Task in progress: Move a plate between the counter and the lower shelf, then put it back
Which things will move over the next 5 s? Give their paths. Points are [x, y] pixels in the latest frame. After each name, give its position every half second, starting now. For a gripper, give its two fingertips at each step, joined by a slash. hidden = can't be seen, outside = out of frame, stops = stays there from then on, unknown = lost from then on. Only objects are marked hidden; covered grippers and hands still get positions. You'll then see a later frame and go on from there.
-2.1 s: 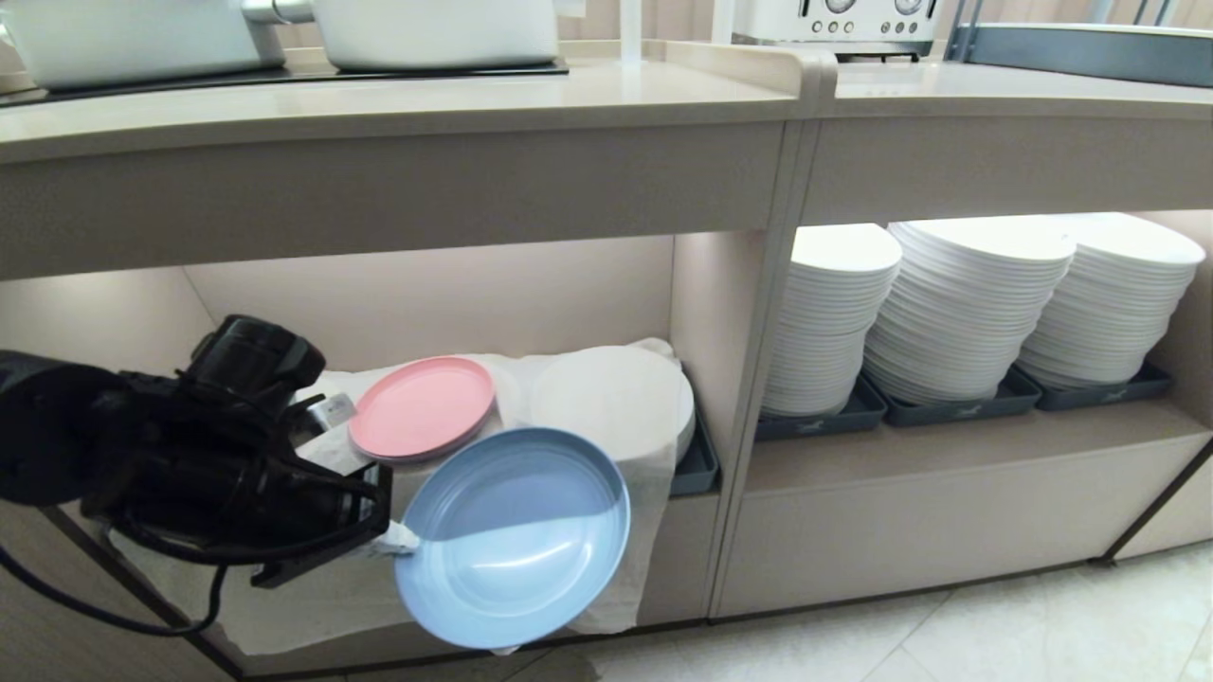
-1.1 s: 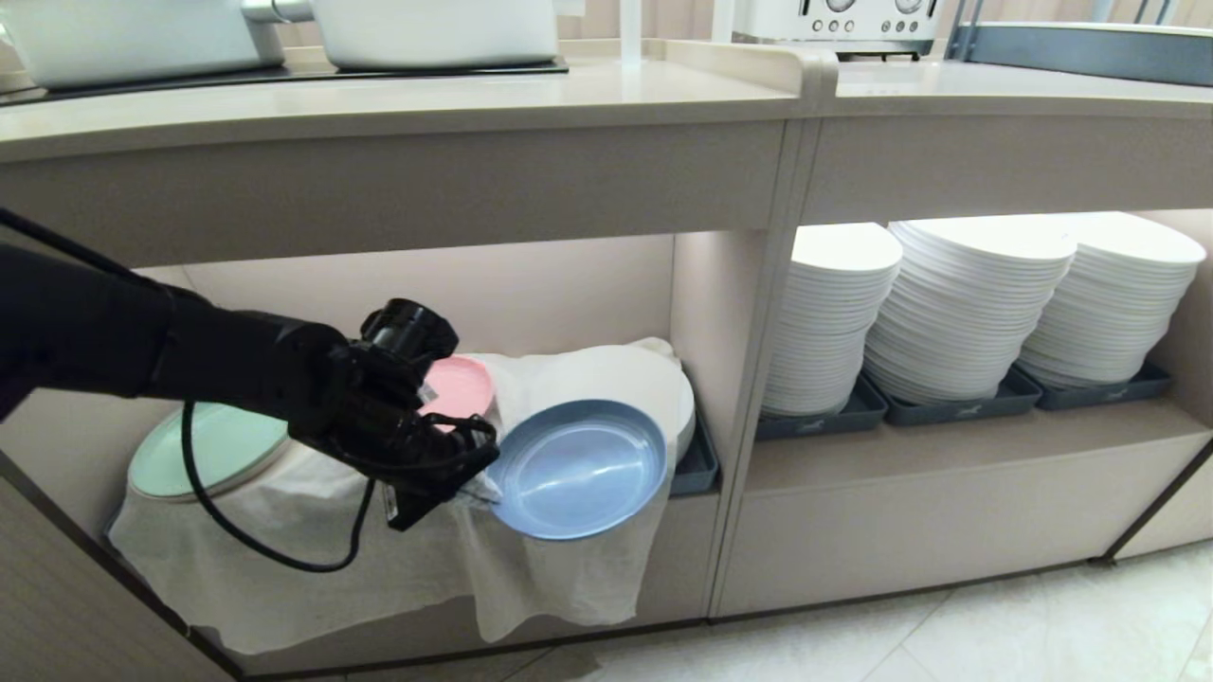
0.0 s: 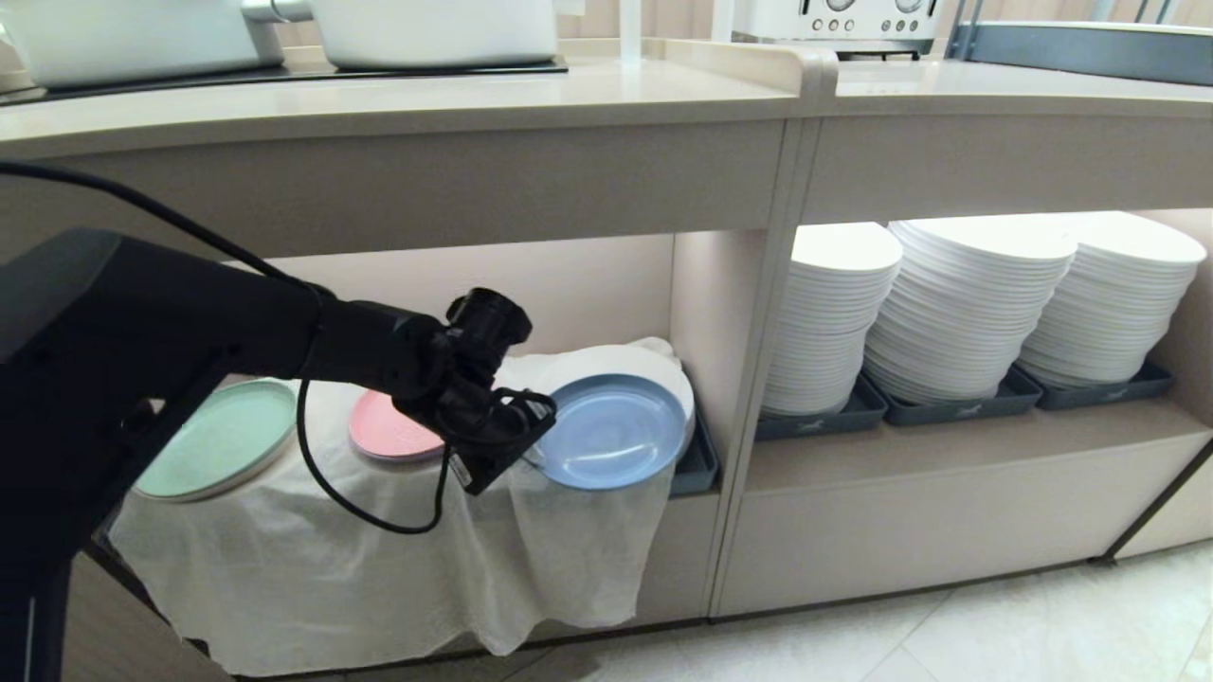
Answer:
blue plate: [608, 432] [614, 418] [619, 405] [624, 392] stops
robot's left gripper: [538, 466]/[541, 463] [551, 444]/[554, 441] [555, 441]/[557, 438] [565, 426]/[567, 423] [566, 430]/[569, 428] [572, 427]/[574, 425] [572, 430]/[576, 427] [555, 437]/[584, 405] [551, 435]/[592, 390] [552, 431]/[596, 381] [556, 415]/[600, 362]

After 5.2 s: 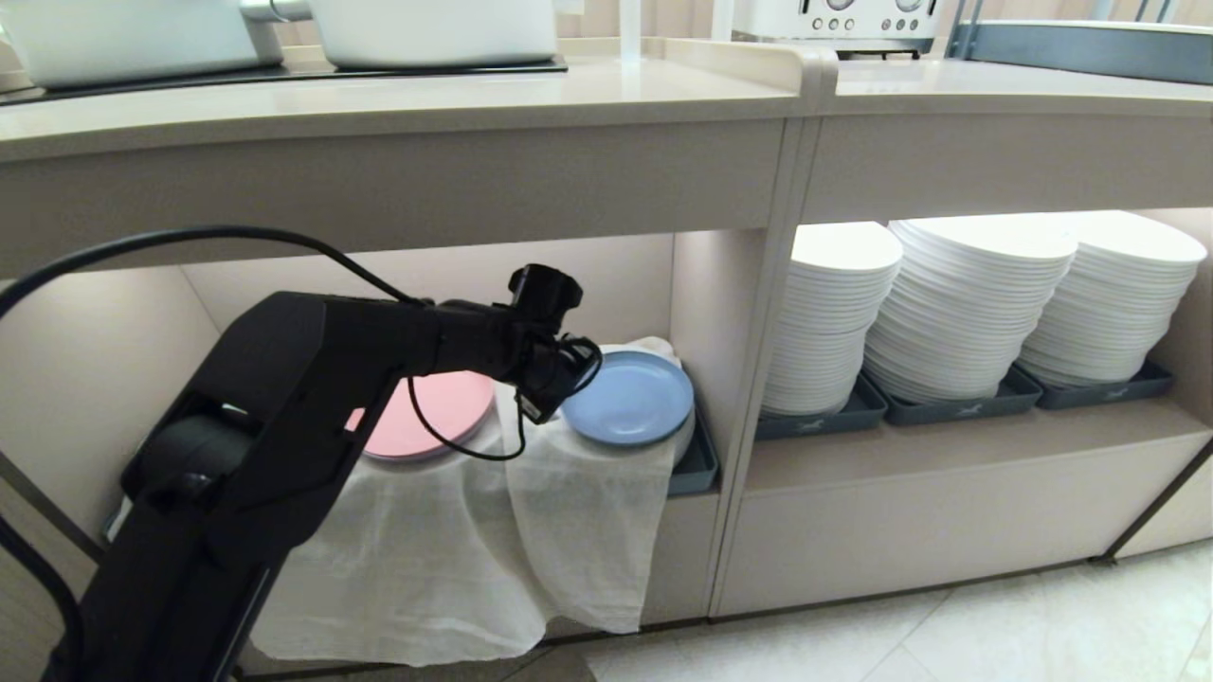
robot's left gripper: [556, 414]/[599, 360] [558, 413]/[594, 353] [558, 410]/[589, 348] [567, 383]/[575, 366] [562, 400]/[563, 398] [542, 426]/[543, 424] [520, 466]/[522, 464] [456, 553]/[458, 550] [364, 577]/[367, 574] [238, 580]/[241, 579] [118, 608]/[123, 608]

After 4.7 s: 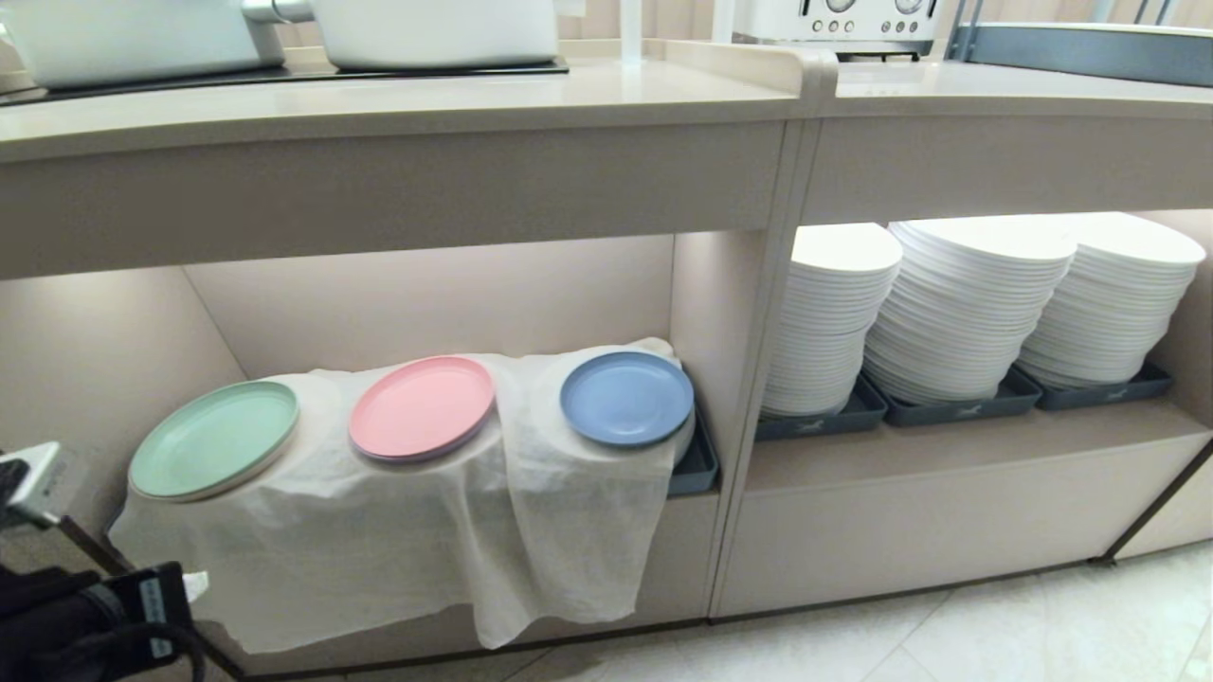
robot's left gripper: [193, 584]/[197, 583] [96, 624]/[101, 624] outside outside outside stops

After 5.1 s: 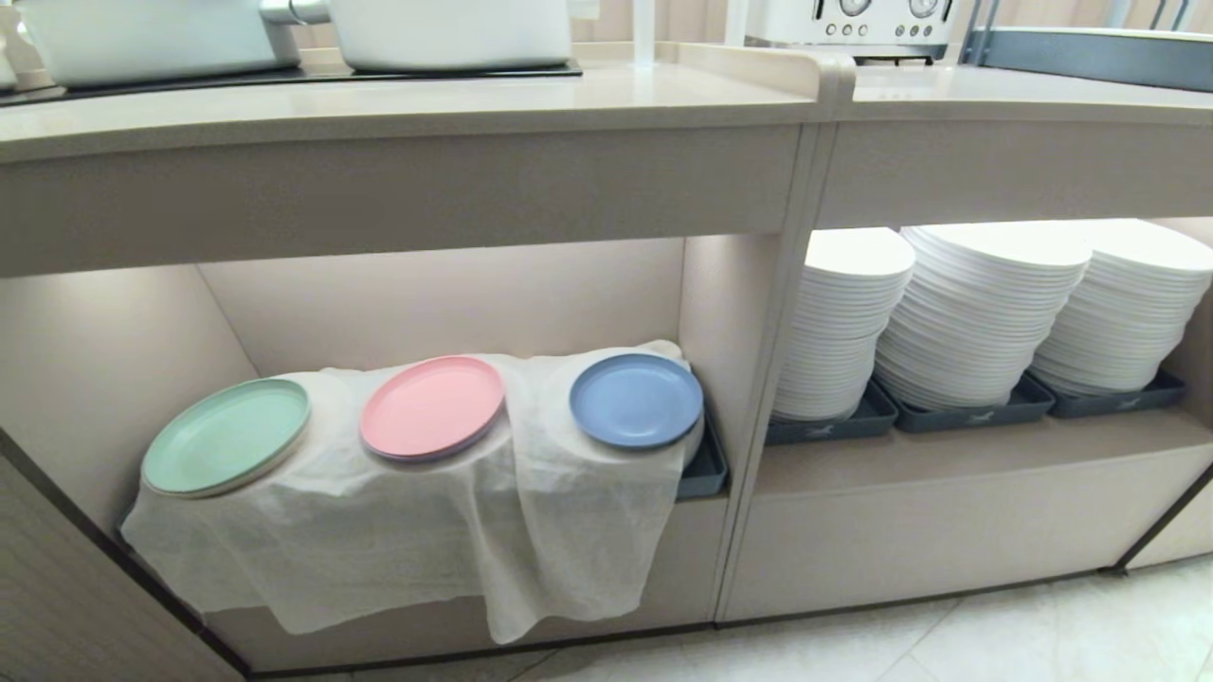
robot's left gripper: outside outside outside outside outside outside outside [187, 584]/[189, 587] [379, 535]/[381, 536] [499, 516]/[502, 517] [544, 492]/[546, 491]

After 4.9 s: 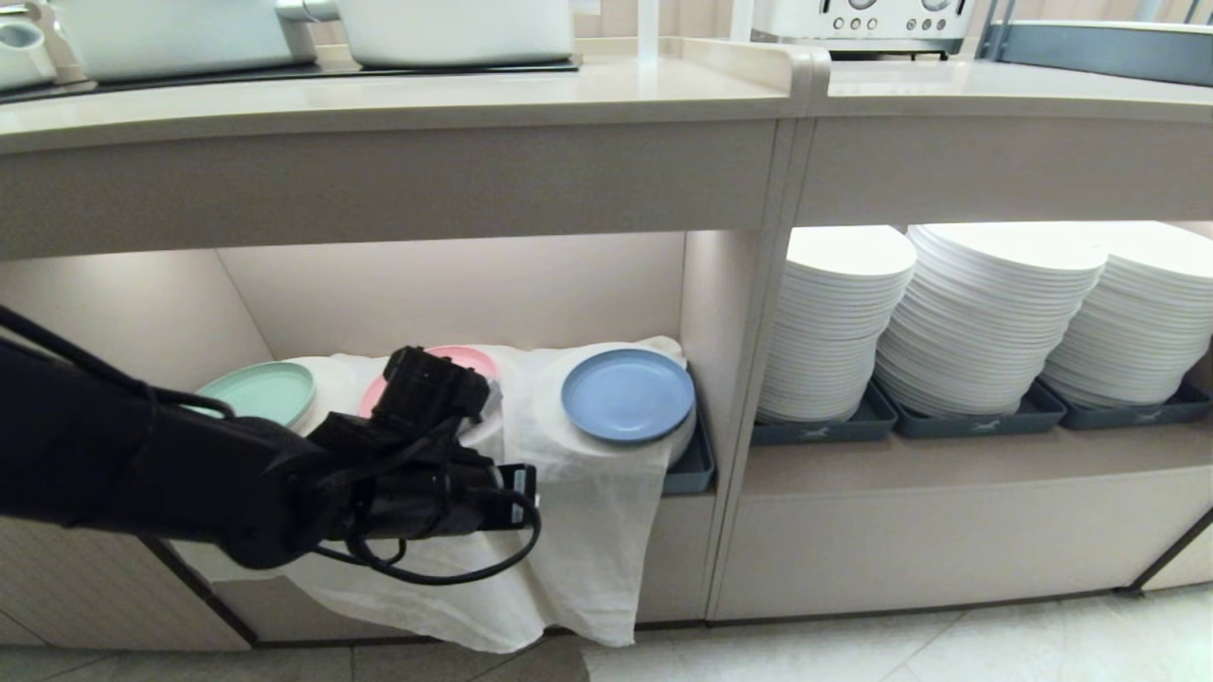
robot's left gripper: [532, 501]/[535, 500] [572, 461]/[575, 461] [576, 452]/[578, 451] [563, 451]/[597, 437] [559, 438]/[613, 411] [564, 427]/[622, 396] [563, 431]/[621, 401] [564, 420]/[622, 388] stops

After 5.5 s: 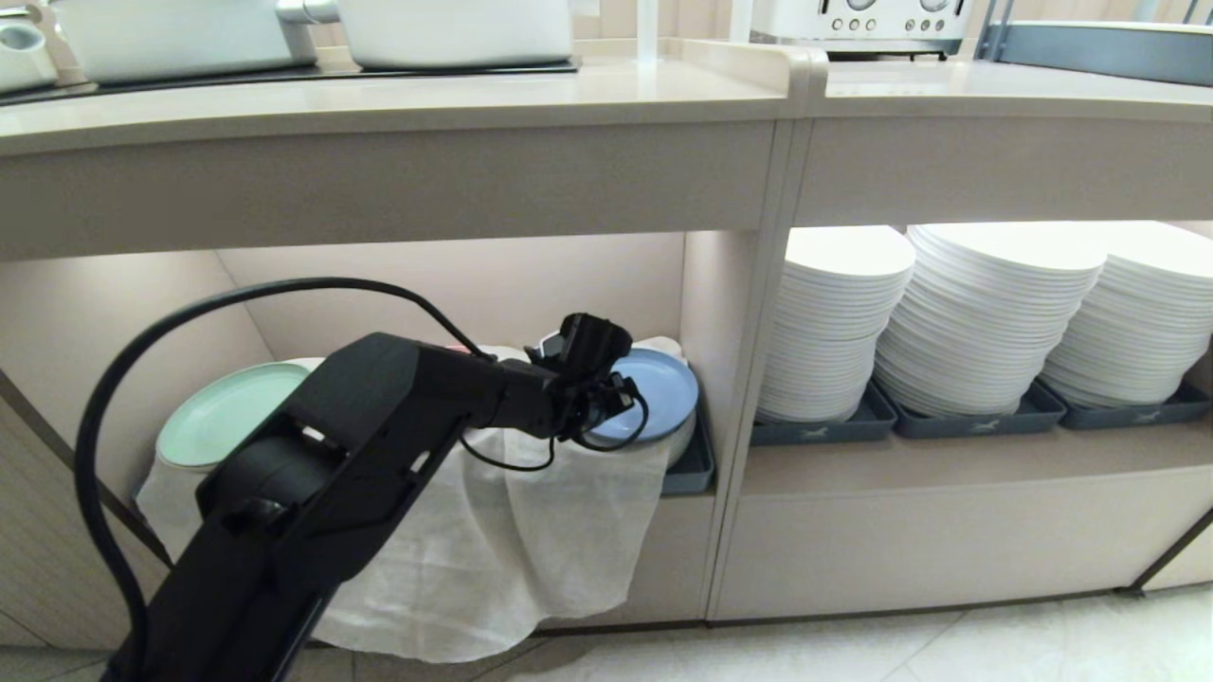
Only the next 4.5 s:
blue plate: [633, 394] [633, 394] [633, 392] [639, 391] [642, 390] [637, 390] [626, 396] [616, 404] [607, 411] [605, 420]
robot's left gripper: [568, 426]/[626, 395] [565, 429]/[623, 398] [573, 427]/[609, 408] [592, 422]/[598, 419] [590, 421]/[596, 418] [574, 405]/[579, 403] [566, 413]/[570, 411] [554, 436]/[558, 433] [547, 441]/[551, 437] [544, 446]/[548, 443]

